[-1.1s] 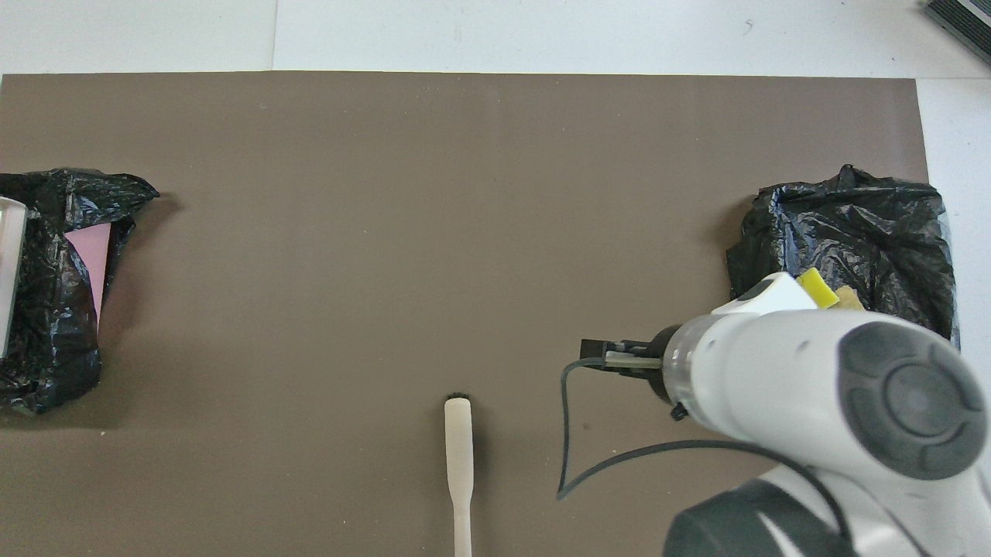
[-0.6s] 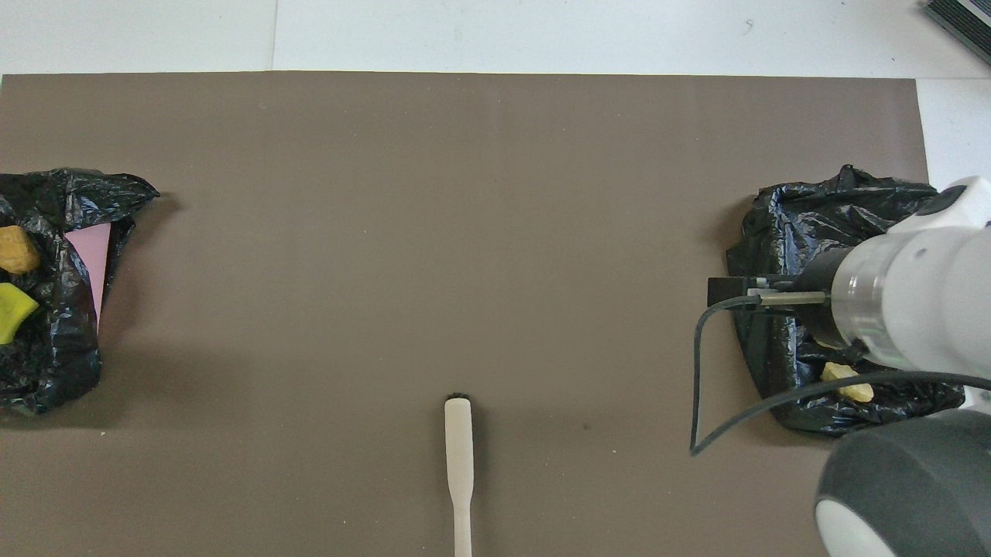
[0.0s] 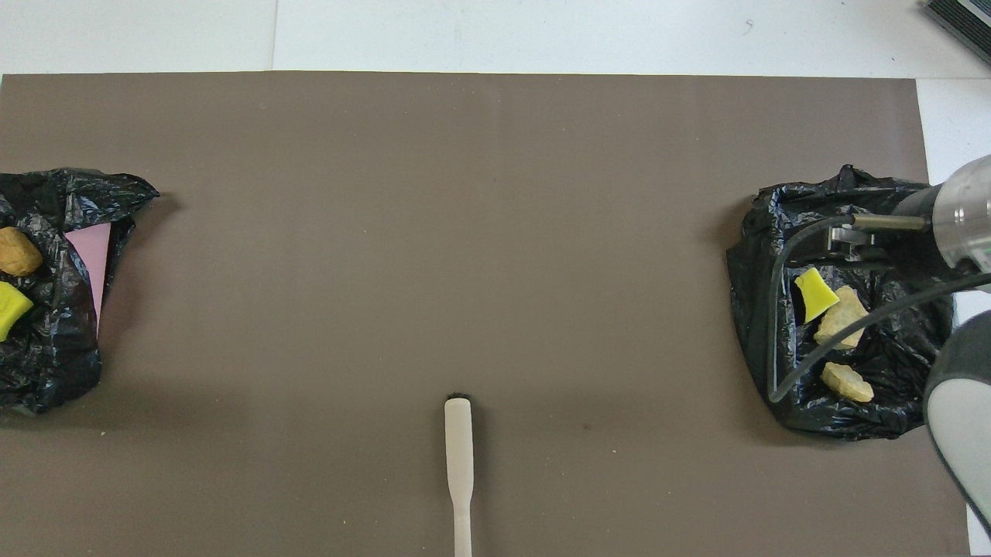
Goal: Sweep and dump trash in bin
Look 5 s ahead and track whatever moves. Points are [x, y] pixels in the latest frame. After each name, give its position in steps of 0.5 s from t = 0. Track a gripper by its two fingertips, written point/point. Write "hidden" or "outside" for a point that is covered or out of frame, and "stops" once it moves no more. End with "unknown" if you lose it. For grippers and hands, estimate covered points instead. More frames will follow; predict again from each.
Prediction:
beige plastic dustpan: hidden hidden [51, 284] [171, 250] [312, 247] [407, 248] [452, 245] [465, 244] stops
robot's left gripper: outside outside outside [99, 329]/[77, 318] [287, 333]/[264, 327] [401, 323]/[379, 321] [460, 312]/[440, 311] [468, 300]/[436, 300] [417, 238]/[356, 249] [316, 195]/[253, 207] [214, 202]/[146, 206]
robot's right gripper: [890, 269]/[794, 258] [894, 266]/[798, 255] [903, 267]/[807, 254] [905, 266]/[809, 255] [956, 258]/[860, 254] [947, 268]/[852, 266] [940, 278]/[844, 278] [938, 277]/[842, 277] [937, 277]/[842, 277] [947, 277]/[851, 276] [947, 277]/[851, 276]

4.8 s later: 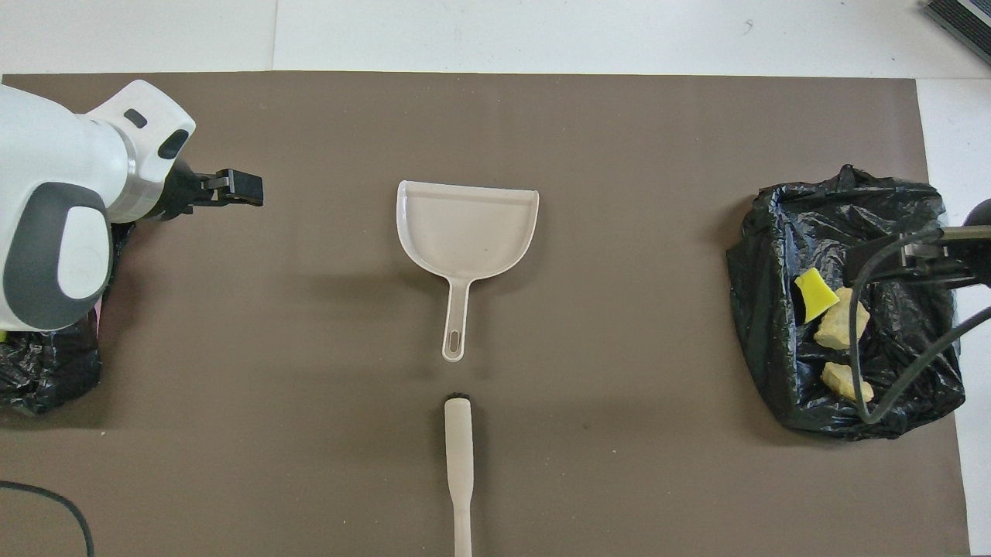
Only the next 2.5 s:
robot's left gripper: [254, 196]/[190, 203] [172, 211]/[99, 212] [151, 240]/[72, 240] [120, 272]/[34, 269] [104, 280]/[15, 274] [101, 279]/[12, 272]

